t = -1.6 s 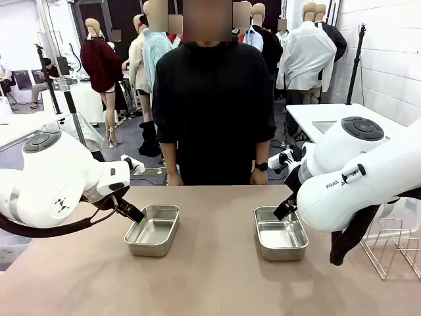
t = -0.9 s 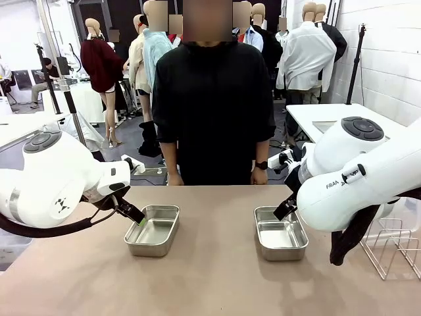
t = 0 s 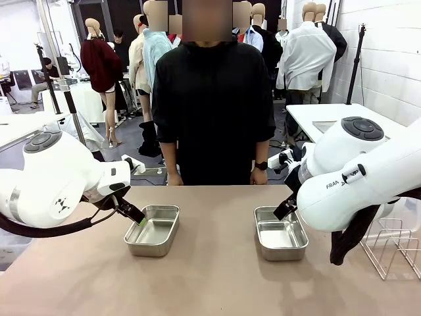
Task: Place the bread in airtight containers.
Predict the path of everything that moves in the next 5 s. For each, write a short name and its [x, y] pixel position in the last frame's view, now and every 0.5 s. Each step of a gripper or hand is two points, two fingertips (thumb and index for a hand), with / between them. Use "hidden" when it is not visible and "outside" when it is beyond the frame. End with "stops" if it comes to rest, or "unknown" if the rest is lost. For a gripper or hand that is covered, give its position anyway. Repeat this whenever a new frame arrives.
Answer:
golden croissant: hidden hidden hidden hidden [352, 131] [351, 130] [325, 107] [226, 132] [207, 133] [201, 132] [195, 132]
golden croissant: hidden hidden [346, 126] [346, 126] [346, 125] [345, 124] [337, 100] [261, 133] [246, 134] [241, 134] [234, 133]
metal baking tray: [352, 131] [352, 131] [352, 131] [352, 131] [352, 131] [351, 130] [331, 107] [249, 137] [229, 138] [223, 137] [218, 137]
metal tongs: hidden hidden hidden hidden [349, 139] [352, 138] [319, 116] [199, 130] [180, 131] [173, 131] [169, 132]
hand on the left: [182, 188]/[178, 196] [181, 189]/[177, 196] [206, 178]/[203, 185] [269, 150]/[268, 157] [325, 129]/[326, 136] [351, 134]/[353, 139] [312, 115]/[308, 122] [193, 125]/[189, 134] [176, 127]/[167, 134] [169, 127]/[159, 134] [163, 128]/[153, 135]
hand on the right: [251, 186]/[255, 194] [250, 185]/[254, 193] [259, 171]/[263, 177] [284, 137]/[289, 138] [306, 112]/[312, 110] [319, 120]/[326, 121] [325, 95]/[322, 101] [291, 126]/[296, 130] [283, 127]/[288, 133] [277, 126]/[284, 133] [269, 127]/[275, 133]
robot's left gripper: [142, 223]/[122, 211] [135, 189]/[113, 180] [121, 153]/[101, 145] stops
robot's right gripper: [299, 201]/[278, 216] [328, 153]/[302, 163] [353, 144]/[331, 148] [350, 149]/[329, 153] stops

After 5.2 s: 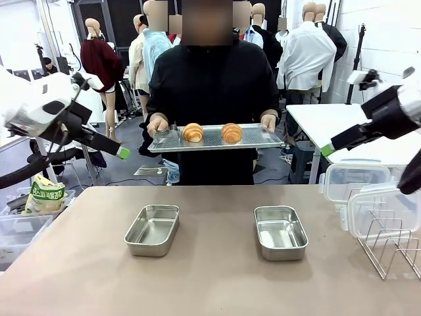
hand on the left: [160, 129]/[151, 136] [164, 126]/[155, 134] [169, 126]/[158, 134] [174, 126]/[160, 134] [179, 126]/[162, 134] stops
robot's left gripper: [127, 155]/[106, 147] [129, 178]/[103, 176] [128, 198]/[102, 200] [133, 219]/[107, 222] [141, 225]/[115, 226] [141, 231]/[115, 232] [141, 230]/[115, 231] [140, 231]/[115, 232] [135, 234]/[122, 234] [129, 235]/[128, 235] [129, 235]/[128, 235]
robot's right gripper: [345, 147]/[323, 151] [313, 161]/[287, 164] [310, 210]/[282, 214] [312, 227]/[284, 230] [315, 228]/[287, 231] [314, 231]/[286, 234] [318, 230]/[289, 231] [316, 229]/[286, 229] [311, 231]/[290, 232] [303, 232]/[298, 233] [300, 231]/[299, 231]

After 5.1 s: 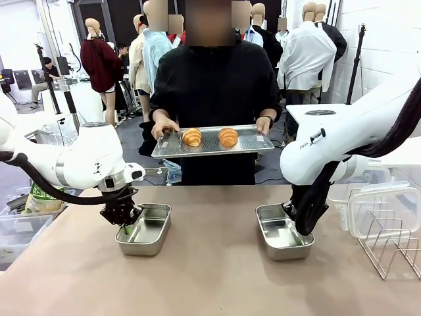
stainless steel container: [144, 230] [141, 213] [146, 196] [149, 186] stops
stainless steel container: [285, 232] [289, 207] [298, 193] [303, 185] stops
golden croissant: [192, 138] [191, 138] [192, 138] [193, 139] [194, 139] [201, 137] [229, 127] [254, 125] [271, 149] [287, 174] [294, 184]
golden croissant: [228, 137] [227, 136] [227, 138] [228, 138] [230, 138] [234, 137] [245, 132] [254, 128] [256, 130] [258, 132] [255, 134]
metal baking tray: [212, 141] [212, 141] [212, 142] [213, 142] [216, 143] [220, 142] [230, 137] [238, 133] [242, 134] [245, 136] [242, 137]
metal tongs: [171, 136] [170, 136] [171, 137] [172, 134] [173, 126] [178, 118] [206, 113] [227, 110] [222, 114] [218, 119] [207, 126]
hand on the left: [179, 130]/[162, 138] [180, 131]/[162, 138] [180, 132]/[162, 138] [179, 130]/[163, 137] [176, 123]/[164, 132] [178, 116]/[171, 126] [201, 105]/[195, 115] [219, 97]/[213, 108] [216, 104]/[209, 114] [213, 111]/[204, 120] [204, 118]/[194, 127]
hand on the right: [259, 130]/[265, 136] [258, 128]/[264, 134] [258, 130]/[264, 136] [259, 130]/[265, 136] [260, 130]/[266, 136] [262, 129]/[267, 135] [267, 124]/[273, 130] [272, 120]/[278, 126] [278, 122]/[283, 128] [283, 124]/[289, 130] [284, 127]/[290, 133]
robot's left gripper: [129, 234]/[128, 234] [125, 216]/[125, 216] [131, 186]/[130, 186] [133, 193]/[132, 193] stops
robot's right gripper: [300, 230]/[299, 230] [307, 206]/[306, 206] [321, 182]/[320, 182] stops

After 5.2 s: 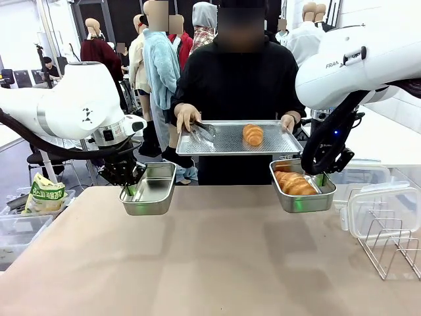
stainless steel container: [303, 186] [303, 186] [303, 186] [301, 196] [297, 213] [294, 230] [291, 235] stops
golden croissant: [294, 184] [294, 184] [294, 184] [292, 194] [290, 212] [287, 230] [285, 234] stops
golden croissant: [253, 134] [249, 131] [240, 134] [236, 134] [234, 133] [232, 131] [230, 132] [228, 132] stops
metal baking tray: [239, 138] [236, 135] [226, 138] [221, 138] [219, 137] [217, 136] [216, 137] [214, 137] stops
metal tongs: [201, 129] [199, 126] [193, 131] [189, 133] [187, 132] [185, 132] [184, 132] [182, 132] stops
hand on the left: [199, 120]/[189, 130] [198, 118]/[186, 128] [190, 124]/[180, 133] [186, 126]/[176, 135] [184, 126]/[174, 135] [182, 126]/[172, 134] [181, 126]/[170, 135] [179, 126]/[169, 135] stops
hand on the right: [284, 128]/[289, 134] [282, 125]/[287, 132] [272, 127]/[278, 133] [267, 127]/[272, 133] [265, 126]/[270, 132] [262, 124]/[268, 130] [261, 125]/[267, 131] [259, 125]/[265, 131] stops
robot's right gripper: [322, 185]/[320, 185] [322, 185]/[320, 185] [322, 185]/[320, 185] [322, 185]/[320, 185] [325, 196]/[324, 196] [312, 229]/[310, 229] [307, 234]/[305, 233] [308, 235]/[306, 235] [315, 232]/[298, 232] [323, 228]/[292, 227] [324, 229]/[293, 228]

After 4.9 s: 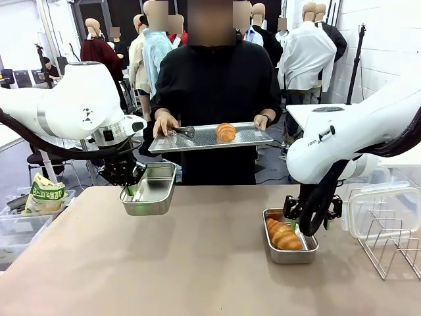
golden croissant: [226, 132] [226, 133] [226, 133] [228, 131] [231, 129] [225, 134] [183, 166] [157, 186] stops
metal baking tray: [211, 137] [211, 137] [212, 137] [214, 138] [217, 138] [219, 138] [219, 138] [219, 138] [220, 138] [225, 138] [225, 138]
metal tongs: [179, 132] [179, 132] [179, 132] [188, 128] [204, 123] [210, 123] [175, 145] [155, 154] [166, 142] [192, 129] [198, 130]
hand on the left: [177, 126]/[166, 135] [177, 126]/[167, 135] [178, 126]/[167, 135] [186, 122]/[177, 132] [200, 115]/[193, 126] [206, 113]/[199, 124] [178, 129]/[166, 137] [162, 136]/[146, 142] [172, 128]/[156, 135] [191, 121]/[181, 130] [195, 123]/[185, 132]
hand on the right: [257, 125]/[262, 131] [257, 126]/[263, 132] [258, 126]/[264, 132] [259, 126]/[265, 132] [261, 126]/[266, 131] [263, 126]/[268, 131] [266, 127]/[271, 133] [268, 127]/[273, 134] [270, 127]/[275, 134] [276, 126]/[282, 134] [274, 125]/[280, 132]
robot's right gripper: [324, 229]/[293, 228] [324, 229]/[293, 228] [324, 229]/[293, 228] [324, 229]/[293, 228] [335, 199]/[302, 198] [349, 160]/[313, 159] [348, 168]/[313, 168] stops

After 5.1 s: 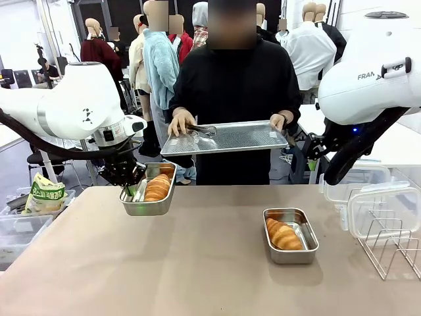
stainless steel container: [149, 189] [149, 189] [152, 201] [155, 214] [157, 224] [156, 227] stops
golden croissant: [157, 188] [157, 188] [160, 201] [162, 213] [164, 224] [163, 226] stops
metal baking tray: [224, 138] [213, 137] [211, 137] [209, 137] [208, 137] [208, 137] [208, 136] [209, 136] [209, 137] [211, 138] [259, 125]
metal tongs: [199, 130] [189, 132] [188, 132] [187, 132] [185, 132] [185, 132] [185, 132] [186, 131] [186, 132] [187, 133] [237, 122]
hand on the left: [195, 124]/[185, 133] [187, 126]/[176, 134] [185, 127]/[175, 135] [184, 127]/[173, 135] [182, 128]/[172, 135] [182, 128]/[172, 135] [182, 128]/[172, 135] [183, 127]/[173, 134] [184, 128]/[173, 135] [184, 128]/[172, 135] [224, 124]/[218, 130]
hand on the right: [273, 125]/[279, 132] [262, 124]/[267, 130] [259, 124]/[265, 130] [257, 125]/[262, 131] [255, 125]/[261, 131] [255, 125]/[261, 131] [255, 125]/[261, 131] [255, 125]/[261, 131] [255, 125]/[261, 131] [257, 126]/[263, 132] [278, 114]/[284, 117]
robot's left gripper: [133, 195]/[132, 195] [133, 195]/[132, 195] [138, 213]/[137, 213] [142, 232]/[141, 232] [142, 229]/[141, 229] [141, 233]/[138, 233] [149, 228]/[133, 230] [153, 222]/[128, 225] stops

